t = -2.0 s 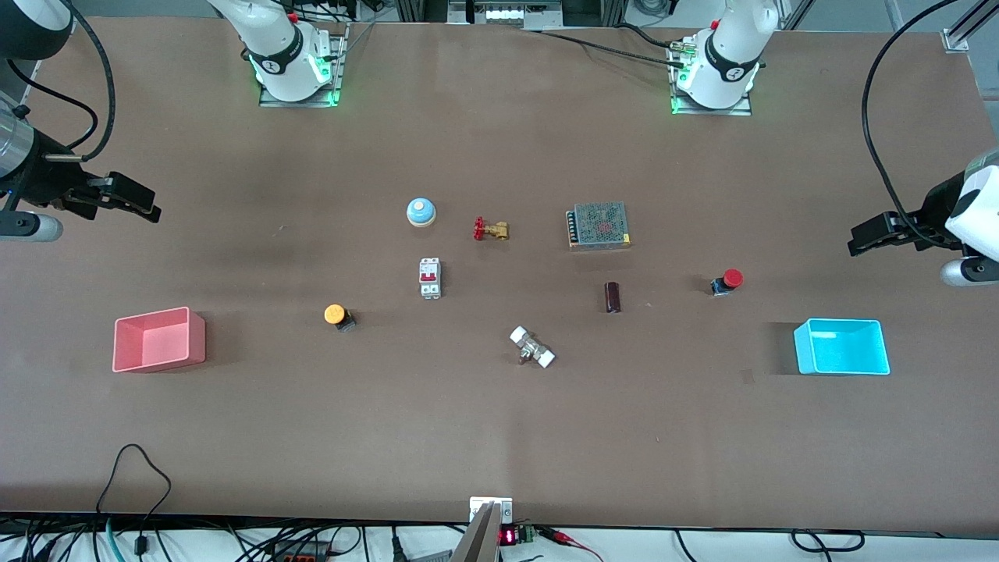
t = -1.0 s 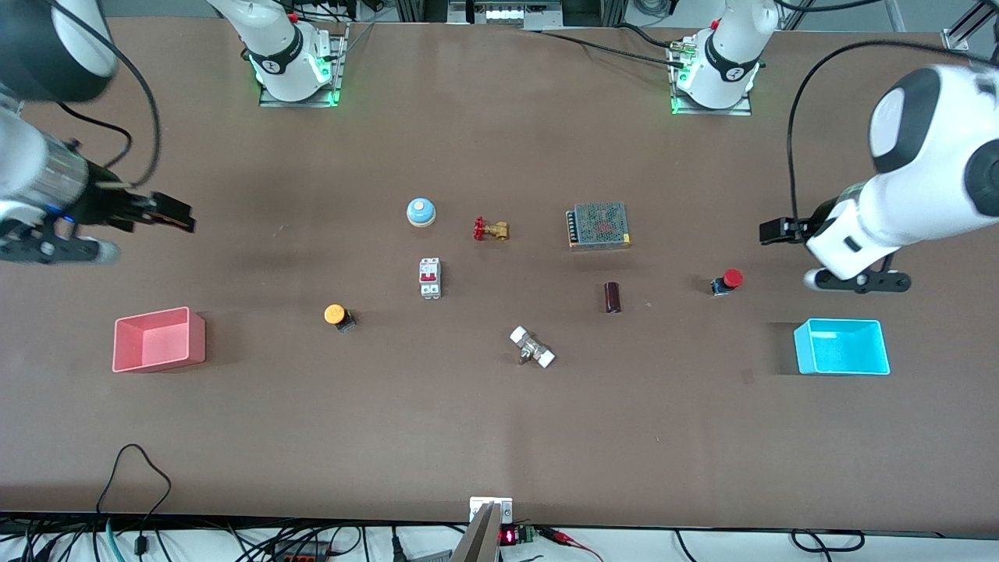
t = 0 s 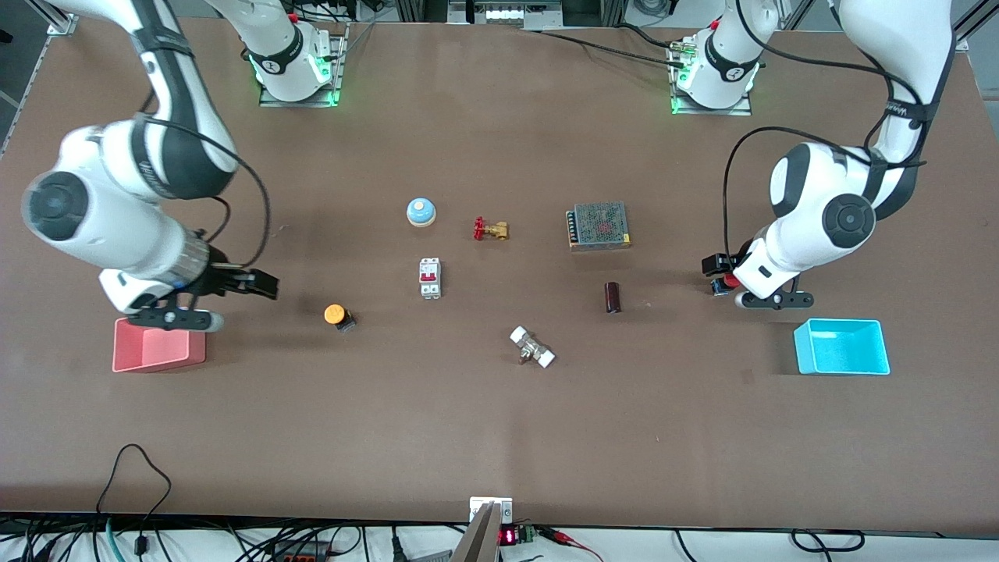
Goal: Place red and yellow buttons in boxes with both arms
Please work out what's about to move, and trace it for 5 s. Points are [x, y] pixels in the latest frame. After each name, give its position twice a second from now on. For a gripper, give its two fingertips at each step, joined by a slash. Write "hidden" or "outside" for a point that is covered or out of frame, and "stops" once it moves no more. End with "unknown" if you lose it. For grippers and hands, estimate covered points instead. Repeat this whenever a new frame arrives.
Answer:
yellow push button: [339, 317] [339, 317] [339, 317] [339, 317] [339, 317] [339, 317] [333, 317] [290, 319] [240, 323] [184, 329] [128, 336]
red push button: [726, 283] [726, 283] [726, 283] [726, 283] [732, 283] [765, 287] [799, 293] [838, 316] [854, 331] [849, 338] [844, 345]
robot's left gripper: [708, 272]/[750, 272] [705, 279]/[745, 278] [708, 279]/[746, 277] [707, 278]/[741, 276] [709, 278]/[731, 276] [714, 283]/[731, 281] [784, 289]/[803, 286] [835, 316]/[855, 314] [844, 335]/[863, 334] [831, 340]/[849, 339] [823, 342]/[843, 341]
robot's right gripper: [227, 292]/[274, 295] [296, 301]/[338, 304] [293, 311]/[337, 310] [309, 316]/[351, 314] [315, 317]/[357, 314] [323, 318]/[355, 315] [329, 318]/[350, 316] [314, 328]/[335, 324] [192, 315]/[218, 309] [130, 327]/[156, 320] [122, 340]/[147, 334]

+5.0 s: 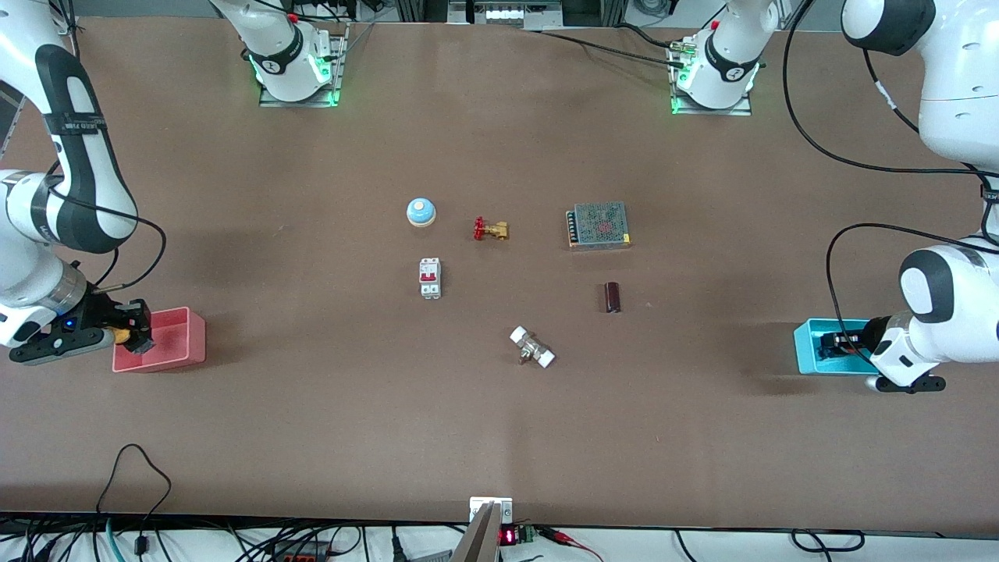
yellow push button: [128, 336] [131, 337] [136, 336] [139, 335] [142, 334] [147, 336] [149, 337] [152, 337] stops
robot's left gripper: [823, 342]/[843, 341] [827, 353]/[868, 353] [823, 348]/[875, 353] [827, 319]/[882, 320] [860, 267]/[919, 265] [851, 260]/[909, 258] [851, 250]/[910, 247] [852, 248]/[911, 246] [852, 242]/[912, 239] [864, 241]/[923, 237] [861, 240]/[921, 237]
robot's right gripper: [122, 340]/[147, 334] [129, 342]/[152, 336] [136, 338]/[158, 335] [139, 335]/[161, 332] [141, 335]/[163, 332] [147, 335]/[169, 333] [149, 337]/[171, 334] [151, 337]/[172, 335] [151, 337]/[173, 334] [141, 336]/[179, 333] [126, 336]/[166, 332]

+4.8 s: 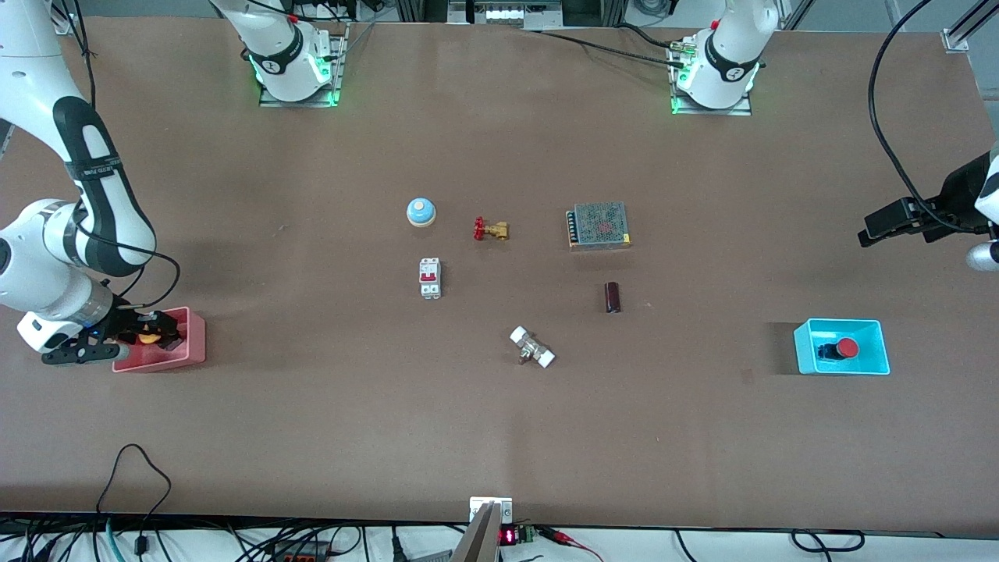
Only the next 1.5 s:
robot's right gripper: [135, 340]/[174, 336] [108, 321]/[152, 316] [99, 282]/[156, 278] [117, 259]/[177, 253]

